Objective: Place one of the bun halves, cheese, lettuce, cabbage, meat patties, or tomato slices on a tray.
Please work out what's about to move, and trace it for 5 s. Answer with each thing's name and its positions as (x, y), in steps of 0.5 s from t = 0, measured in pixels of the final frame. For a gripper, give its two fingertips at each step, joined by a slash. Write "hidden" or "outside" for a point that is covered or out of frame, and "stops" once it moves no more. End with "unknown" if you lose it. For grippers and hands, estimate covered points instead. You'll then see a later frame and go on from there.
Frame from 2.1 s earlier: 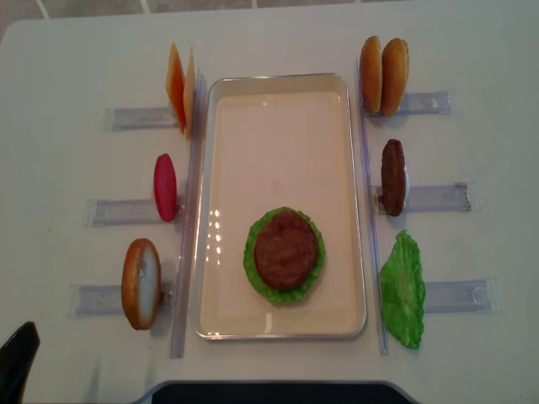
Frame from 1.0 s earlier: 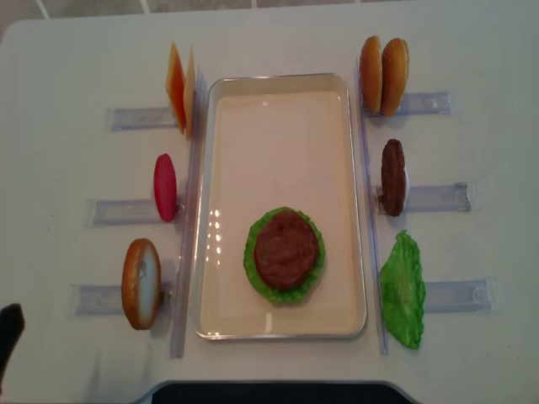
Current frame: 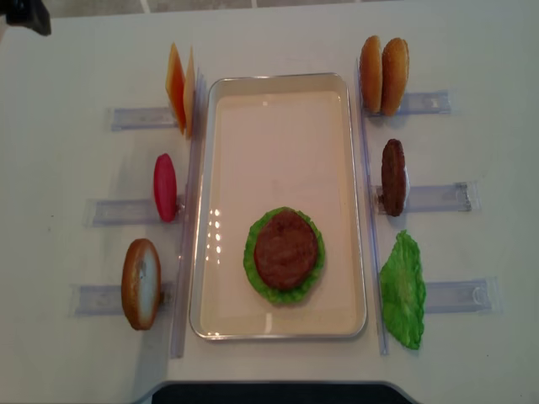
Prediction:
robot's left gripper: outside/(19, 44) (7, 42)/(60, 31) (21, 47)/(71, 38) (28, 48)/(78, 41) (111, 45)/(161, 42) (134, 50)/(184, 44) (137, 51)/(187, 44) (142, 49)/(191, 41) (156, 67)/(202, 59) (173, 79)/(217, 71) (174, 84)/(217, 75)

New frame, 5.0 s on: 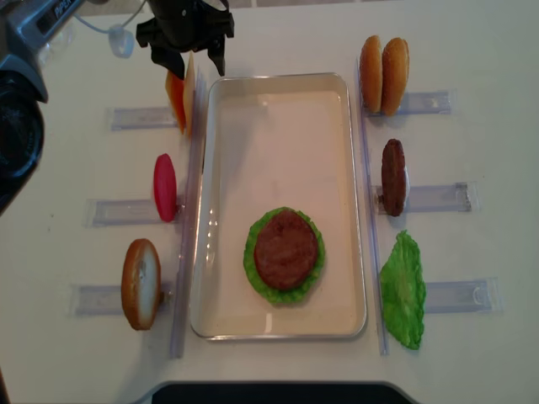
orange cheese slice: (189, 93) (189, 93) (191, 93) (192, 93) (190, 93) (185, 80) (175, 50) (165, 27) (143, 55) (92, 116) (126, 135)
robot's left gripper: (174, 84)/(217, 75) (171, 94)/(214, 88) (177, 94)/(204, 90) (185, 94)/(195, 93) (187, 96)/(189, 96) (183, 91)/(185, 91) (155, 33)/(158, 33) (158, 19)/(160, 19) (136, 38)/(138, 37) (77, 114)/(80, 114) (61, 162)/(63, 162)

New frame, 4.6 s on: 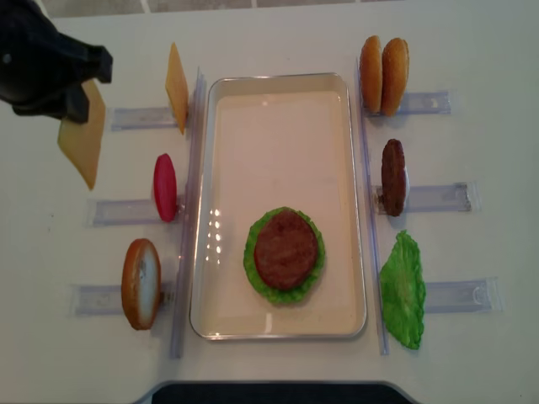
orange cheese slice: (82, 129) (137, 136) (192, 144) (238, 160) (247, 212) (259, 223) (274, 223) (278, 226) (276, 222) (284, 229) (285, 229)
robot's left gripper: (66, 127)/(69, 126) (71, 159)/(74, 159) (190, 144)/(192, 143) (251, 151)/(253, 150) (263, 199)/(265, 198) (273, 204)/(274, 203) (300, 217)/(301, 216) (295, 213)/(296, 212) (289, 208)/(291, 207) (301, 217)/(303, 216) (301, 223)/(302, 222)

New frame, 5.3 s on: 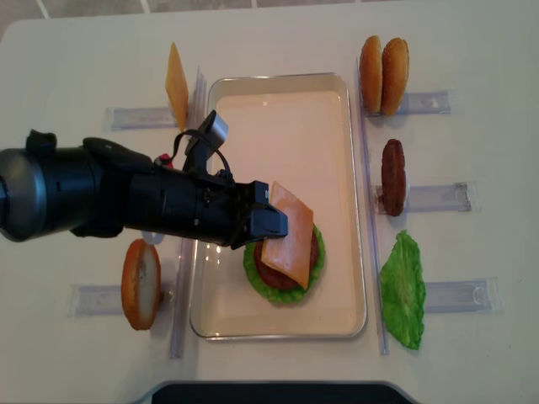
orange cheese slice: (287, 235) (287, 235) (285, 235) (281, 240) (280, 244) stops
robot's left gripper: (302, 221)/(304, 220) (302, 221)/(304, 220) (296, 221)/(304, 216) (288, 227)/(313, 210) (282, 235)/(313, 213) (270, 238)/(302, 218) (248, 261)/(283, 245) (244, 251)/(280, 237) (215, 189)/(257, 181) (160, 86)/(210, 81) (34, 110)/(87, 104)

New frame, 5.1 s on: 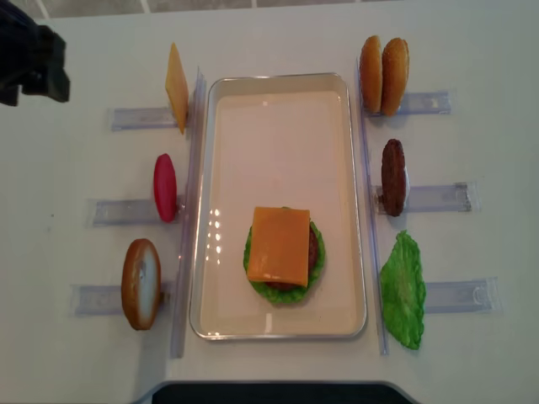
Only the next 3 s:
robot's left gripper: outside/(49, 106) outside outside outside outside outside/(20, 317) outside/(19, 301)

